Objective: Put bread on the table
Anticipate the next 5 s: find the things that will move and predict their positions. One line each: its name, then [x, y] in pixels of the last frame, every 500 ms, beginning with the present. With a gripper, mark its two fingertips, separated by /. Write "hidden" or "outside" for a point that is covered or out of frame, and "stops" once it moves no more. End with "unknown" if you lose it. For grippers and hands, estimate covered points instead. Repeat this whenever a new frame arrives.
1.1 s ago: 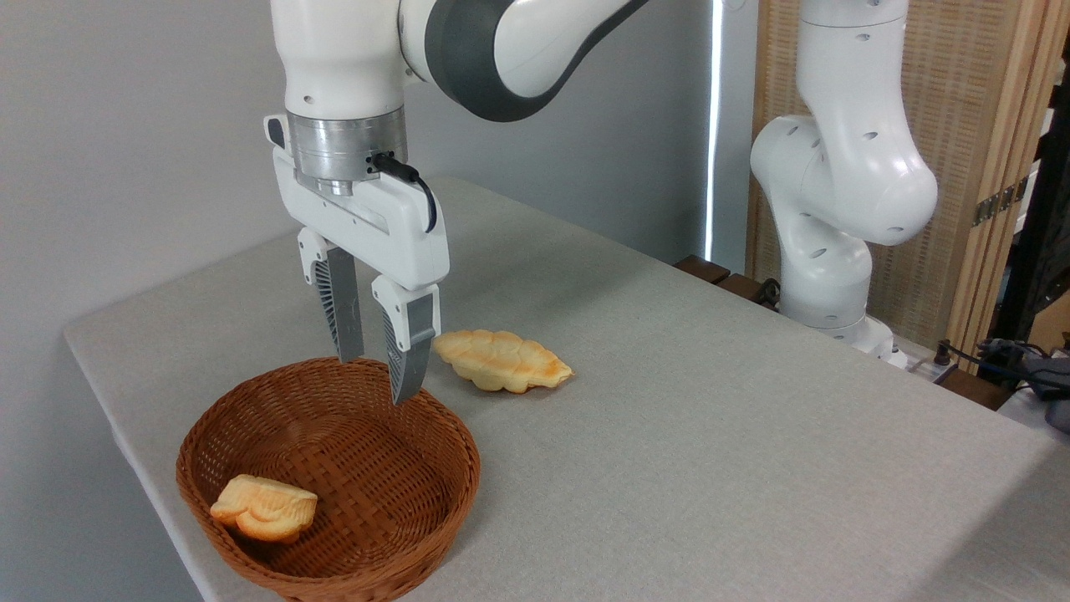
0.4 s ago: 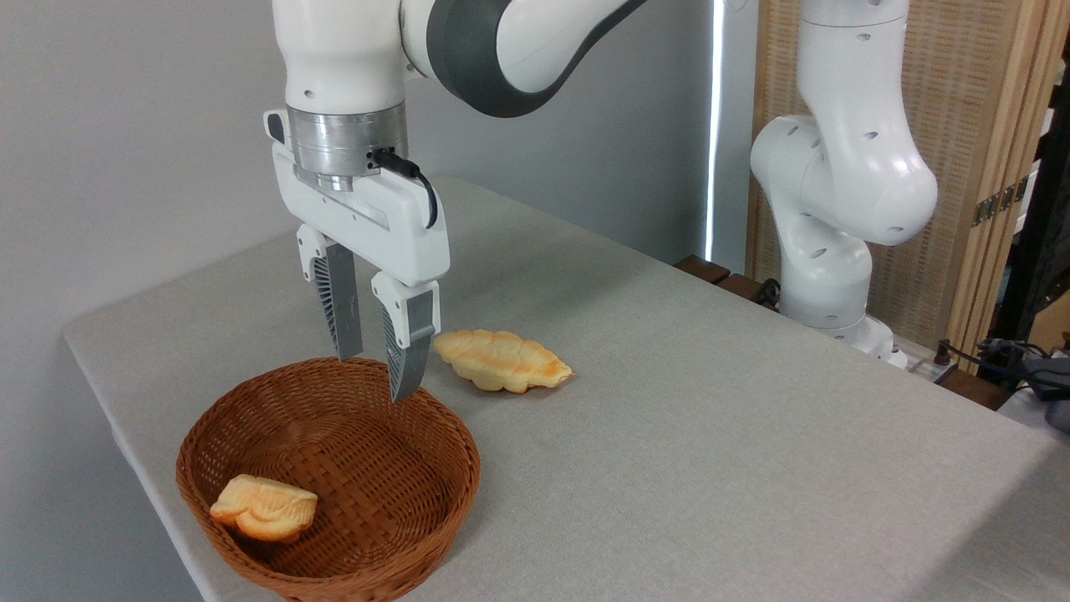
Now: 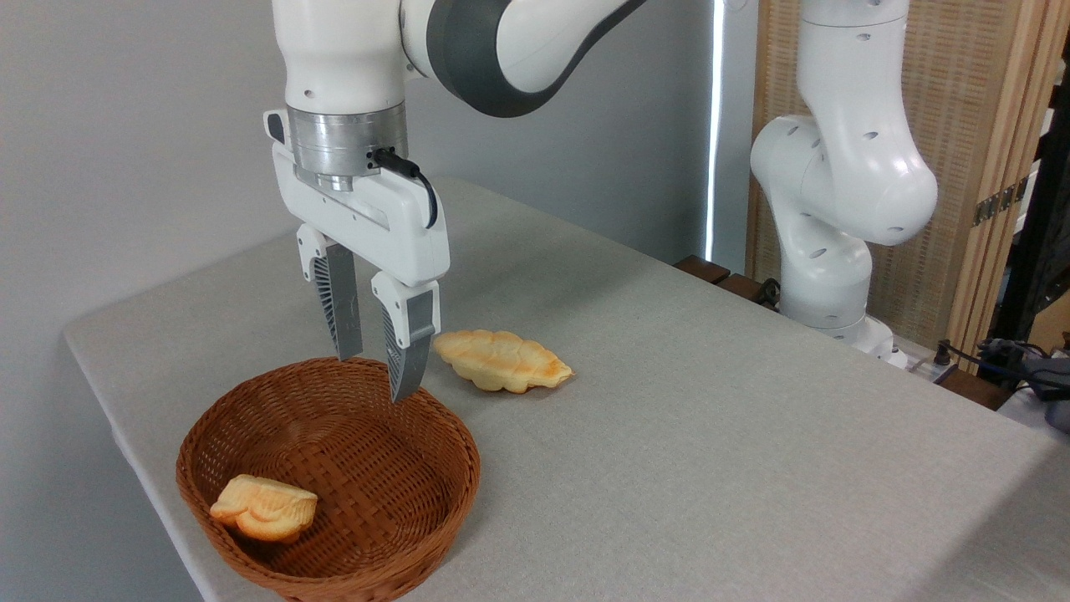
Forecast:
round golden bread bun: [264, 508] [264, 508] [264, 508] [264, 508] [264, 508] [258, 501] [259, 503] [273, 483] [321, 436] [424, 384] [481, 362]
robot gripper: [349, 360]/[401, 401] [358, 356]/[410, 400] [348, 361]/[398, 403] [268, 429]/[316, 478] [234, 477]/[277, 529] [234, 485]/[271, 538] [241, 487]/[271, 542] [259, 474]/[281, 507] [304, 427]/[332, 458] [406, 380]/[436, 406] [463, 361]/[495, 383]

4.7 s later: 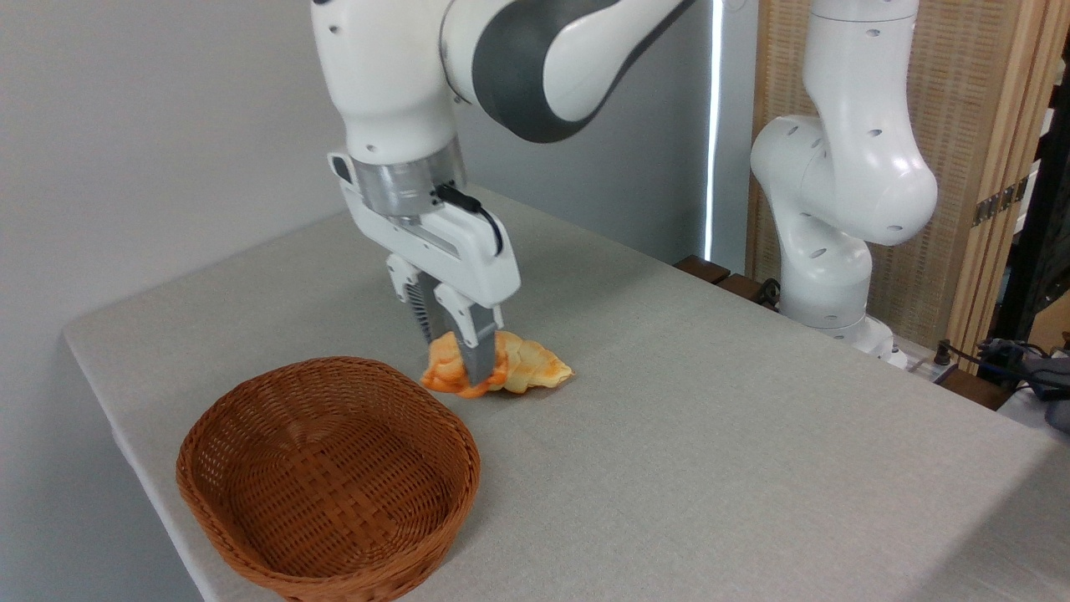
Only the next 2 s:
round golden bread bun: [465, 363] [492, 362] [512, 361] [542, 440] [532, 426]
robot gripper: [446, 361]/[478, 385] [474, 360]/[507, 383] [493, 360]/[527, 381] [485, 355]/[537, 390] [440, 355]/[493, 391]

